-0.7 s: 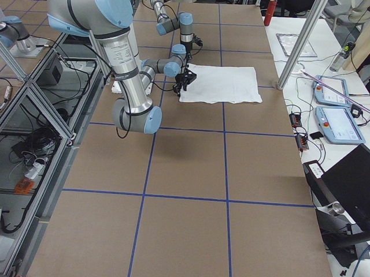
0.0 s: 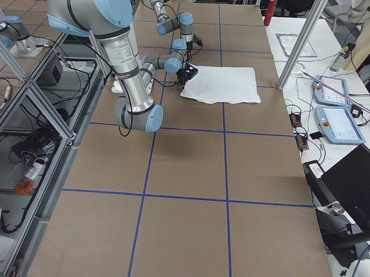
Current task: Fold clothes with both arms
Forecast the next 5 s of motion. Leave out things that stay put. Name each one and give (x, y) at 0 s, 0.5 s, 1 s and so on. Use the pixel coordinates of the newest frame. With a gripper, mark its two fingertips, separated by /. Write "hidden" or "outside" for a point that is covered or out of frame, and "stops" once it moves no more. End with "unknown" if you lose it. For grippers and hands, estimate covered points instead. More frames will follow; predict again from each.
white cloth: (220, 84) (210, 83) (200, 82) (198, 81) (202, 81) (206, 81) (210, 81) (212, 82) stops
robot's left gripper: (187, 67)/(187, 67) (186, 63)/(186, 63) (169, 57)/(169, 57) (167, 52)/(167, 52) (186, 49)/(186, 50) (205, 52)/(205, 52) (214, 57)/(215, 57) (215, 58)/(216, 58) (216, 58)/(219, 60) (220, 49)/(226, 53) (223, 35)/(227, 40)
robot's right gripper: (183, 89)/(183, 89) (181, 83)/(181, 83) (166, 74)/(165, 74) (167, 70)/(167, 71) (185, 71)/(184, 72) (201, 74)/(201, 74) (214, 76)/(214, 76) (219, 78)/(219, 78) (222, 77)/(220, 81) (225, 72)/(220, 82) (236, 86)/(235, 97)

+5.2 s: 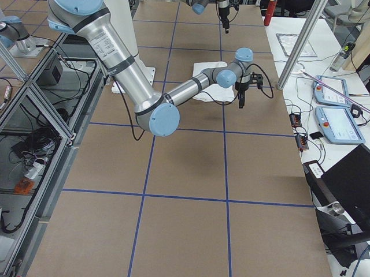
robot's left gripper: (224, 28)/(226, 33) (224, 7)/(223, 13) outside/(215, 4) outside outside outside stops
robot's right gripper: (240, 97)/(240, 108) (236, 132)/(239, 147) (222, 154)/(226, 171) (218, 161)/(221, 179) (213, 167)/(214, 186) (209, 168)/(207, 187) (206, 169)/(204, 188) (205, 170)/(203, 190) (203, 173)/(201, 192) stops

